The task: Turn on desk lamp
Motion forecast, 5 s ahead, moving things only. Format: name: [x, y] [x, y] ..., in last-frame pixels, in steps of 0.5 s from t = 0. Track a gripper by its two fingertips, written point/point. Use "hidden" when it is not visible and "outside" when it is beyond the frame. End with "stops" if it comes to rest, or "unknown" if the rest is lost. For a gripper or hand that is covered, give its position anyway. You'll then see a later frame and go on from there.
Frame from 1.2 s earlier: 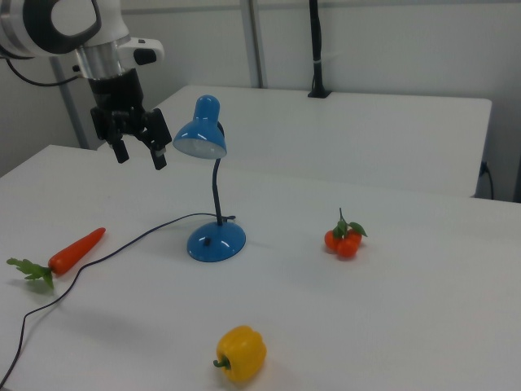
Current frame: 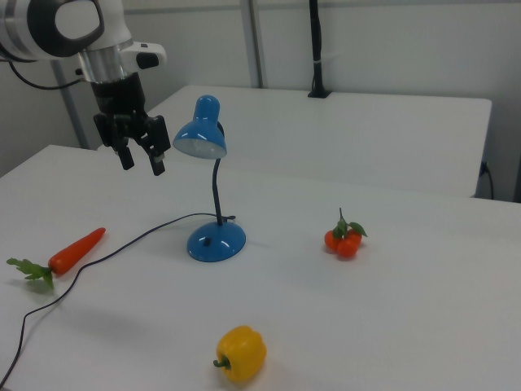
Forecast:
gripper: [160, 173]/[132, 168] [148, 176]/[146, 176] [149, 190]/[149, 190] [161, 232]/[161, 232] [185, 257]/[185, 257] [207, 258]/[207, 258] [214, 246]/[214, 246] [207, 239]/[207, 239] [209, 239]/[208, 239] [210, 239]/[210, 239] [212, 235]/[211, 235]

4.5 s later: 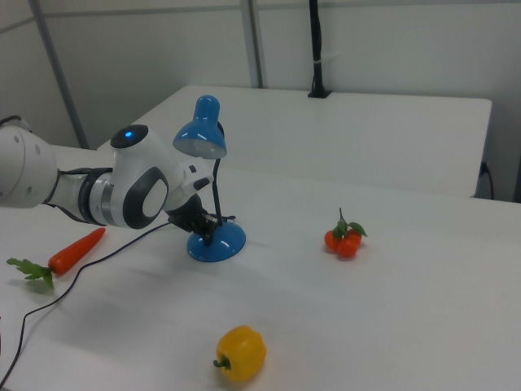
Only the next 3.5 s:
gripper: [210, 239]/[210, 239] [212, 235]/[211, 235] [212, 235]/[212, 235] [212, 234]/[212, 234] [197, 249]/[197, 249] [171, 233]/[171, 233] [154, 192]/[154, 192] [154, 176]/[150, 175]

